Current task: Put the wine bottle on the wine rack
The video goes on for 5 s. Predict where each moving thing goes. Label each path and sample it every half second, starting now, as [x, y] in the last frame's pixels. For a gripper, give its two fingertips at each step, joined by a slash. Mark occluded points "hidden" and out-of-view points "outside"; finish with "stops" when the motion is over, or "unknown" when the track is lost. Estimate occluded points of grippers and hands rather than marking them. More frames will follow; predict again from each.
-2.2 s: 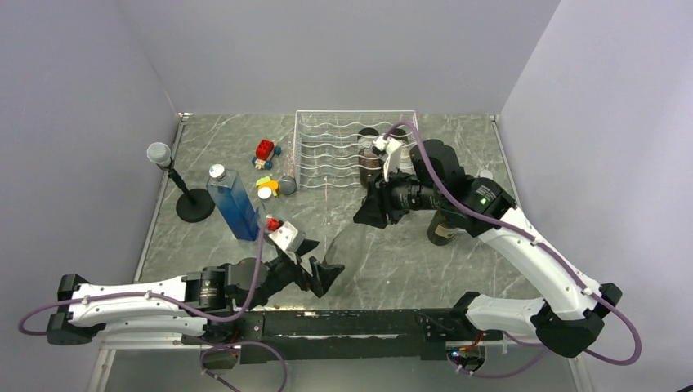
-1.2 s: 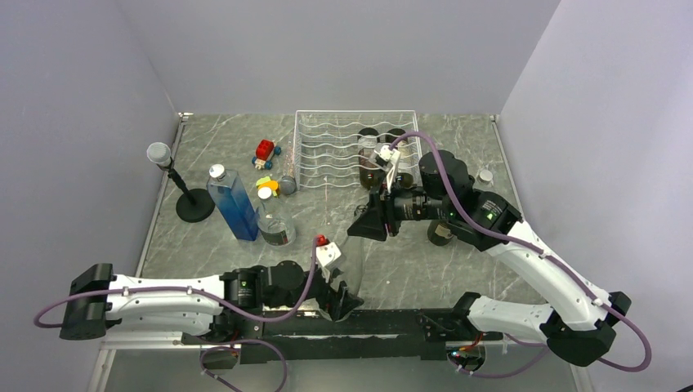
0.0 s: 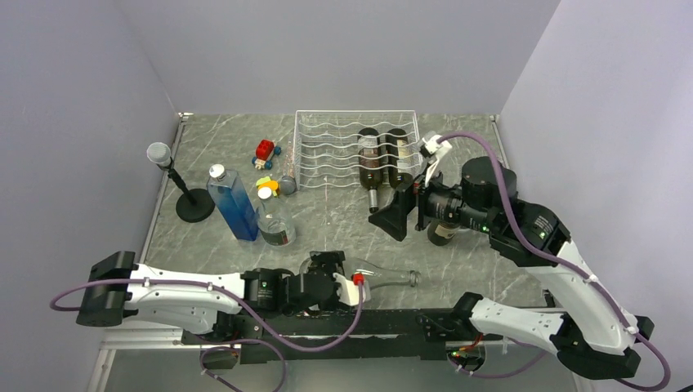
clear glass wine bottle: [357, 273] [350, 276] [348, 277] [345, 275] [342, 276] [340, 276] [348, 274] [363, 268] [374, 255] [368, 238] [359, 220]
robot's left gripper: [337, 253]/[343, 284] [335, 249]/[340, 278] [335, 246]/[337, 273] [332, 246]/[333, 272] [327, 246]/[328, 273] [326, 246]/[327, 273] [330, 246]/[333, 276] [340, 248]/[345, 280] [332, 244]/[344, 279] [311, 226]/[335, 259] [297, 208]/[327, 239]
robot's right gripper: [370, 217]/[394, 196] [365, 277]/[375, 255] [372, 294]/[384, 277] [373, 308]/[385, 292] [373, 309]/[382, 298] [372, 308]/[381, 296] [380, 302]/[389, 290] [397, 295]/[407, 282] [403, 288]/[414, 277] [393, 274]/[406, 266] [371, 251]/[384, 246]

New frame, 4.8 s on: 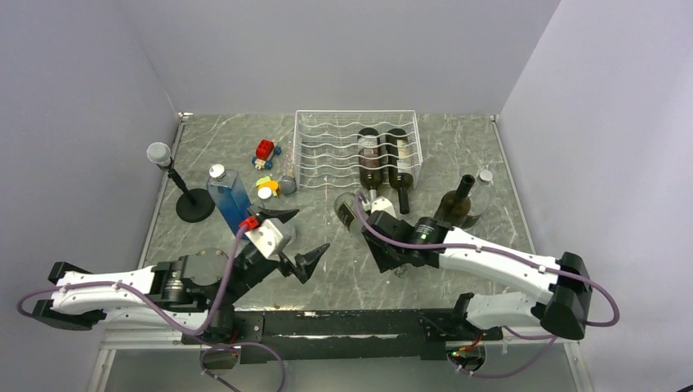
clear glass wine bottle: [365, 228] [356, 214] [353, 205] [349, 190] [344, 178] [342, 168] stops
robot's left gripper: [300, 211]/[330, 243] [291, 206]/[322, 235] [287, 205]/[317, 234] [289, 208]/[319, 236] [287, 213]/[317, 239] [286, 213]/[316, 238] [284, 212]/[314, 236] [272, 207]/[305, 228] [223, 187]/[257, 195] [205, 182]/[237, 186] [192, 185]/[220, 186]
robot's right gripper: [380, 260]/[393, 254] [364, 239]/[377, 234] [362, 234]/[375, 230] [350, 222]/[363, 220] [341, 205]/[353, 206] [336, 191]/[348, 192] [329, 179]/[354, 185] [329, 156]/[359, 159] [280, 176]/[305, 157] [226, 199]/[242, 170] [217, 203]/[231, 177]

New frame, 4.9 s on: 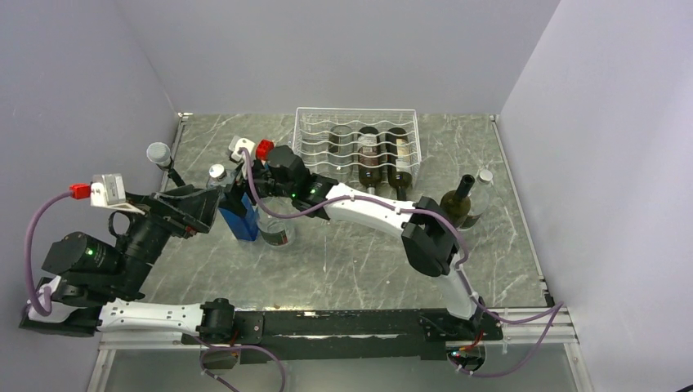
blue square bottle: [234, 205] [234, 204] [234, 201] [237, 175] [257, 132] [345, 136] [385, 190] [374, 232] [364, 246] [357, 250] [357, 249]
robot's left gripper: [193, 185]/[221, 185] [194, 187]/[222, 188] [195, 188]/[223, 189] [195, 186]/[223, 188] [207, 185]/[237, 191] [278, 200]/[314, 218] [329, 231]/[358, 246] [356, 241]/[372, 268] [359, 243]/[368, 275] [367, 262]/[368, 286] [353, 256]/[358, 280]
robot's right gripper: [218, 204]/[231, 176] [219, 197]/[229, 178] [218, 193]/[230, 174] [221, 162]/[236, 145] [243, 115]/[262, 98] [328, 112]/[355, 99] [373, 167]/[396, 153] [366, 219]/[378, 195] [361, 238]/[363, 209] [353, 239]/[354, 211] [369, 239]/[376, 198]

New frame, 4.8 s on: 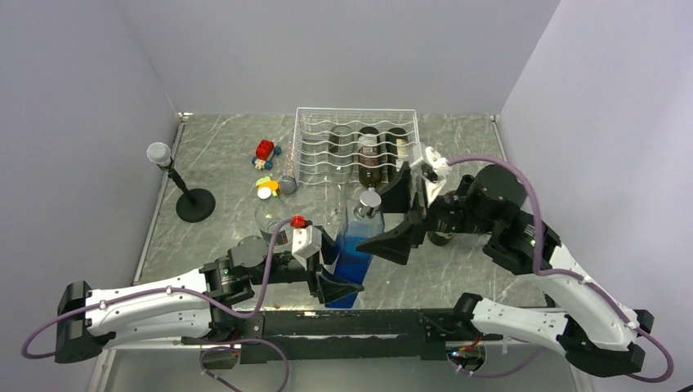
blue square bottle: [355, 250] [361, 245] [376, 274] [362, 269] [358, 265] [357, 264] [361, 262] [371, 256] [380, 249] [377, 248] [348, 237]
robot's left gripper: [361, 260]/[364, 285] [341, 250]/[348, 275] [347, 253]/[350, 277] [346, 242]/[349, 263] [346, 238]/[349, 259] [345, 238]/[346, 258] [344, 239]/[345, 258] [345, 226]/[350, 255] [342, 224]/[350, 253] [303, 199]/[333, 229] [282, 193]/[320, 215]
robot's right gripper: [357, 244]/[359, 208] [399, 205]/[420, 170] [373, 228]/[399, 206] [376, 260]/[397, 240] [367, 281]/[386, 260] [369, 285]/[385, 266] [370, 286]/[382, 271] [376, 282]/[392, 266] [392, 269]/[411, 255] [382, 270]/[401, 259] [351, 258]/[370, 249]

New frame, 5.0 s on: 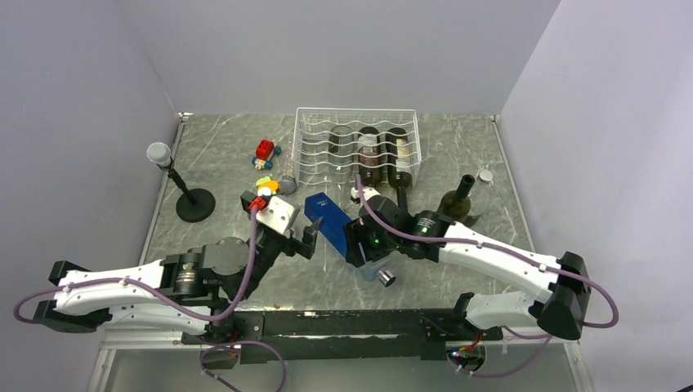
blue square bottle: [345, 236] [336, 228] [330, 213] [327, 202] [321, 186] [316, 174] [314, 165] stops
robot's right gripper: [348, 257]/[368, 248] [333, 246]/[353, 240] [326, 231]/[346, 227] [323, 220]/[342, 217] [312, 204]/[331, 203] [306, 188]/[325, 191] [304, 177]/[320, 183] [303, 176]/[319, 183] [300, 169]/[324, 180] [314, 152]/[342, 160] [349, 152]/[383, 147]

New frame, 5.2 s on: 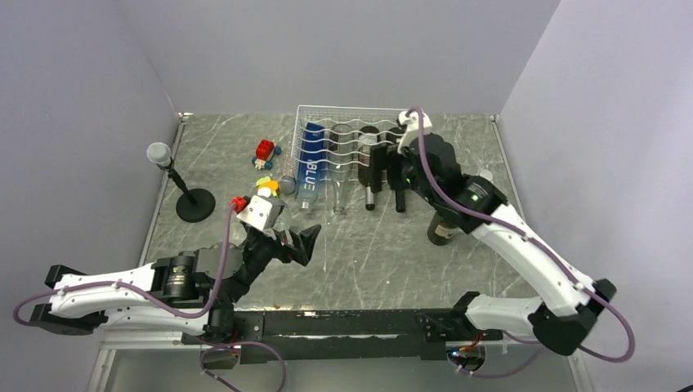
dark green wine bottle: [450, 214] [450, 214] [450, 214] [450, 216] [437, 221] [403, 235] [386, 246] [379, 253] [375, 259] [371, 267] [358, 265]
robot's left gripper: [285, 207]/[320, 225] [302, 218]/[336, 238] [315, 228]/[346, 249] [314, 233]/[344, 253] [321, 236]/[351, 257] [343, 249]/[370, 272] [356, 263]/[378, 289] [362, 264]/[377, 284] [349, 263]/[364, 288] [343, 253]/[351, 282] [336, 242]/[341, 271]
robot's right gripper: [368, 171]/[403, 162] [427, 194]/[463, 192] [447, 198]/[479, 202] [458, 189]/[468, 191] [444, 197]/[455, 197] [414, 207]/[423, 206] [400, 223]/[407, 221] [393, 226]/[398, 223] [387, 227]/[406, 218] [395, 238]/[415, 224] [374, 285]/[391, 259]

